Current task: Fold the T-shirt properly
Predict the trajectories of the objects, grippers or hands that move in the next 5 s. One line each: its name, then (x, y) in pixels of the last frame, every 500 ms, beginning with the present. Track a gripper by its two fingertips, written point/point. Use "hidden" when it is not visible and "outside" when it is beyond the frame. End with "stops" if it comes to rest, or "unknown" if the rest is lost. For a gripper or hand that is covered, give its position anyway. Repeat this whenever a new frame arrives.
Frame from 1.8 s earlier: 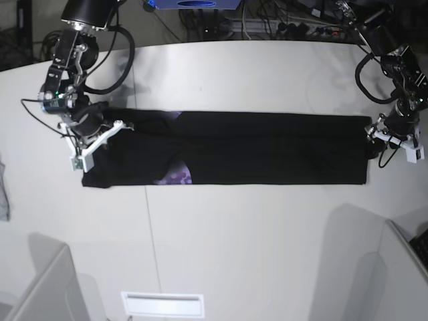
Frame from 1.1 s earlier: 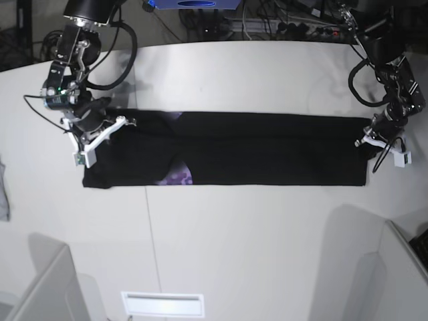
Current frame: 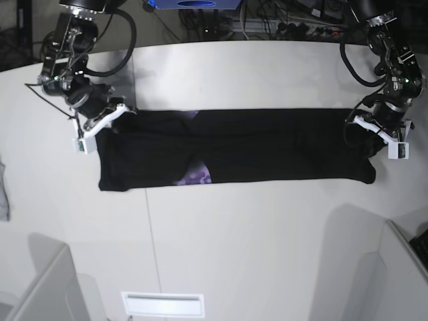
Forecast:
black T-shirt with sun print: (234, 147) (219, 148) (204, 148) (199, 148) stops
robot's left gripper: (363, 156)/(361, 156) (327, 159)/(325, 159) (281, 161)/(279, 161) (243, 161)/(241, 160) (229, 165)/(227, 165) (224, 162)/(223, 161) (220, 161)/(218, 161) (220, 165)/(218, 164) (221, 165)/(218, 164) (210, 165)/(181, 154) (207, 180)/(176, 165)
robot's right gripper: (124, 136)/(124, 136) (124, 136)/(124, 136) (118, 137)/(118, 137) (96, 135)/(96, 135) (95, 136)/(95, 136) (96, 137)/(96, 137) (97, 135)/(97, 135) (97, 135)/(97, 135) (97, 135)/(97, 135) (96, 149)/(96, 149) (100, 173)/(82, 166)

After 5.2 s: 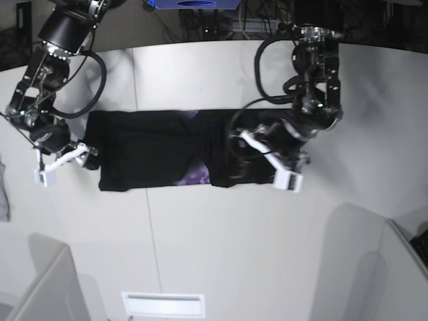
black T-shirt with sun print: (196, 148) (196, 148) (195, 149) (193, 150) (192, 151) (198, 152) (211, 151) (223, 151) (233, 151) (239, 151) (243, 150)
robot's left gripper: (269, 175)/(254, 172) (360, 131)/(360, 131) (327, 134)/(327, 134) (298, 149)/(298, 149) (276, 152)/(275, 152) (285, 151)/(285, 151) (286, 150)/(286, 150) (282, 147)/(282, 147) stops
robot's right gripper: (97, 171)/(79, 163) (103, 160)/(85, 149) (125, 159)/(105, 153) (115, 151)/(113, 150) (120, 167)/(118, 167) (142, 177)/(139, 177) (173, 173)/(171, 173) (207, 172)/(204, 172) (230, 178)/(228, 178) (253, 164)/(251, 164) (276, 162)/(273, 163)

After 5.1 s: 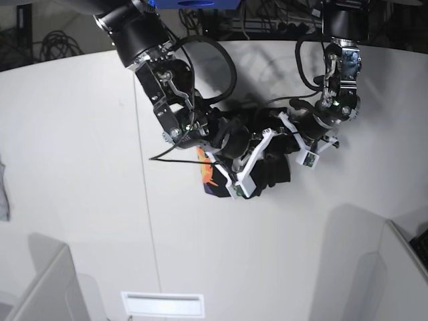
black T-shirt with sun print: (243, 150) (244, 150) (245, 149) (250, 147) (251, 148) (251, 148) (251, 148) (251, 149) (250, 149) (244, 142) (235, 134)
robot's left gripper: (282, 148)/(282, 148) (326, 140)/(326, 140) (366, 128)/(366, 128) (368, 127)/(368, 127) (352, 133)/(352, 133) (341, 156)/(320, 155) (308, 155)/(283, 156) (291, 163)/(269, 166) (276, 163)/(274, 163) (272, 162)/(270, 162) (246, 161)/(243, 159)
robot's right gripper: (274, 163)/(271, 163) (271, 160)/(268, 160) (275, 160)/(264, 161) (307, 147)/(283, 155) (241, 182)/(241, 182) (190, 163)/(190, 163) (187, 160)/(187, 160) (172, 166)/(172, 166) (170, 164)/(170, 164) (137, 161)/(137, 161) (97, 146)/(97, 146)

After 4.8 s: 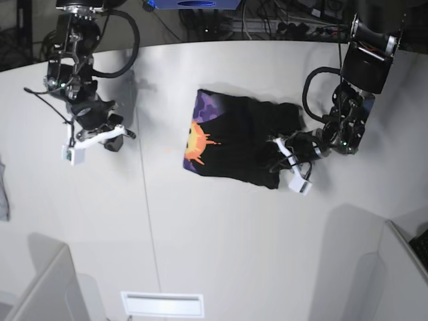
black T-shirt with sun print: (241, 138) (226, 128) (229, 120) (211, 118) (204, 118) (200, 122) (195, 126) (191, 134) (190, 139) stops
robot's left gripper: (258, 162)/(255, 161) (234, 160)/(232, 158) (225, 151)/(224, 147) (195, 148)/(195, 144) (189, 151)/(189, 147) (174, 154)/(175, 150) (174, 156)/(175, 152) (165, 183)/(167, 162) (152, 234)/(147, 204) (190, 219)/(187, 214) (252, 161)/(252, 161)
robot's right gripper: (110, 152)/(110, 152) (85, 137)/(85, 137) (86, 117)/(86, 117) (91, 109)/(91, 109) (90, 109)/(90, 109) (100, 108)/(100, 108) (103, 108)/(103, 108) (103, 108)/(103, 108) (102, 108)/(102, 108) (105, 118)/(105, 118) (102, 122)/(102, 122)

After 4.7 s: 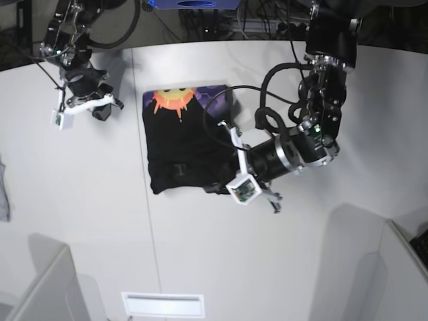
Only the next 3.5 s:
robot's left gripper: (214, 188)/(214, 188) (267, 136)/(267, 136) (269, 67)/(269, 67) (273, 15)/(273, 15) outside outside (284, 2)/(284, 2) (282, 7)/(282, 7)
robot's right gripper: (102, 122)/(102, 122) (106, 118)/(106, 118) (110, 81)/(110, 81) (129, 25)/(129, 25) outside outside outside outside

